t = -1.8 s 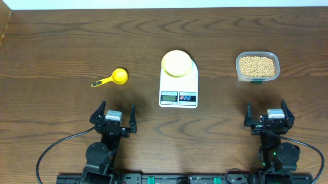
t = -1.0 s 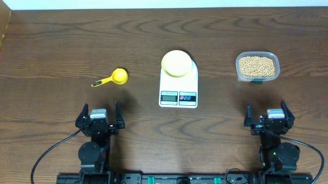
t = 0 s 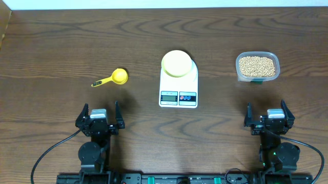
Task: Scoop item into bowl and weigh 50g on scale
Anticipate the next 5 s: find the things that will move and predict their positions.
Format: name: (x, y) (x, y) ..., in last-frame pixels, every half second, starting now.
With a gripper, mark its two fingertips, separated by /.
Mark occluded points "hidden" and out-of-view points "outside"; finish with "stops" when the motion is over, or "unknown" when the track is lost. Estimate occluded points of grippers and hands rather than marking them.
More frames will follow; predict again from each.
robot's left gripper: (88, 104)/(116, 103) (88, 104)/(116, 103) (88, 104)/(116, 103) (88, 104)/(116, 103) (88, 104)/(116, 103) (91, 106)/(118, 105) (86, 95)/(114, 94) (87, 72)/(116, 72) (101, 56)/(127, 61) (104, 64)/(119, 70) (108, 72)/(119, 77)

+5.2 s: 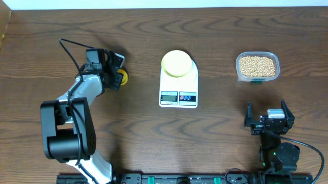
yellow measuring scoop: (113, 78) (114, 71) (108, 54) (115, 55) (121, 57) (121, 57) (129, 56) (134, 57) (143, 57) (143, 57) (146, 57)
robot's left gripper: (110, 75)/(119, 79) (112, 67)/(113, 67) (100, 45)/(101, 45) (111, 58)/(111, 57) (117, 59)/(117, 58) (118, 59)/(117, 58) (125, 60)/(125, 59) (132, 61)/(132, 60) (142, 61)/(141, 60) stops
robot's right gripper: (249, 103)/(280, 102) (249, 103)/(280, 102) (249, 103)/(280, 102) (249, 103)/(280, 102) (251, 103)/(282, 102) (241, 95)/(270, 88) (212, 58)/(227, 43) (173, 65)/(182, 53) (154, 65)/(163, 62) (153, 62)/(160, 63) (150, 63)/(153, 63)

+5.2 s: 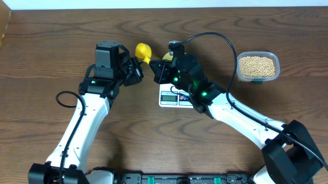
yellow measuring scoop: (148, 56) (156, 52) (181, 48) (202, 46) (214, 45) stops
robot's left gripper: (142, 61)/(141, 60) (139, 60)/(139, 59) (130, 61)/(131, 60) (120, 68)/(143, 77) (134, 77)/(147, 99) (123, 76)/(134, 99) (123, 76)/(134, 99) (123, 75)/(133, 98) (117, 74)/(128, 97) (121, 77)/(129, 101) (116, 80)/(125, 103)
robot's right gripper: (151, 62)/(151, 62) (162, 56)/(162, 56) (196, 50)/(196, 50) (217, 48)/(217, 48) stops

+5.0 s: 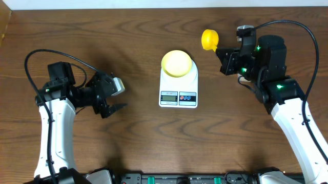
robot's left gripper: (116, 80)/(125, 103) (114, 81)/(123, 104) (121, 75)/(130, 100) (126, 71)/(134, 97) (127, 71)/(135, 96) (126, 73)/(134, 97) (122, 76)/(131, 99) (118, 79)/(126, 102) (118, 79)/(126, 102) (121, 80)/(129, 103) (137, 82)/(143, 105)

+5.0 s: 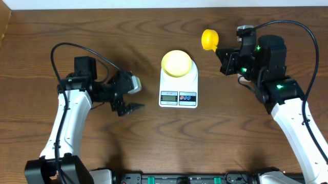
yellow measuring scoop: (214, 45) (214, 45) (214, 45) (215, 45) (220, 48) (229, 53) (246, 54) (262, 55) (270, 56) (268, 52) (265, 45)
robot's left gripper: (137, 82)/(143, 105) (134, 74)/(144, 95) stops
robot's right gripper: (217, 51)/(217, 51) (217, 51)/(217, 51) (217, 51)/(217, 51) (218, 50)/(218, 50) (218, 52)/(218, 52) (233, 57)/(233, 57) (256, 55)/(256, 55) (270, 59)/(270, 59) (271, 61)/(271, 61) (268, 62)/(268, 62) (264, 62)/(264, 62)

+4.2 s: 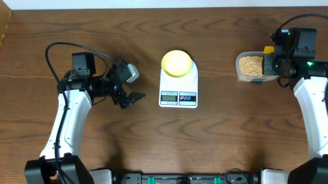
yellow measuring scoop: (271, 56) (267, 49) (263, 43) (262, 37) (268, 35) (266, 36) (256, 38) (253, 40) stops
robot's left gripper: (134, 74)/(144, 95) (134, 74)/(144, 95) (134, 74)/(144, 95) (134, 72)/(144, 93) (142, 62)/(154, 82) (158, 75)/(176, 85) (169, 83)/(171, 83) (180, 96)/(181, 96) (183, 96)/(184, 96) stops
robot's right gripper: (270, 61)/(270, 61) (267, 62)/(267, 62) (261, 56)/(261, 56) (261, 38)/(261, 38) (270, 39)/(270, 39) (267, 39)/(267, 39) (255, 42)/(255, 42) stops

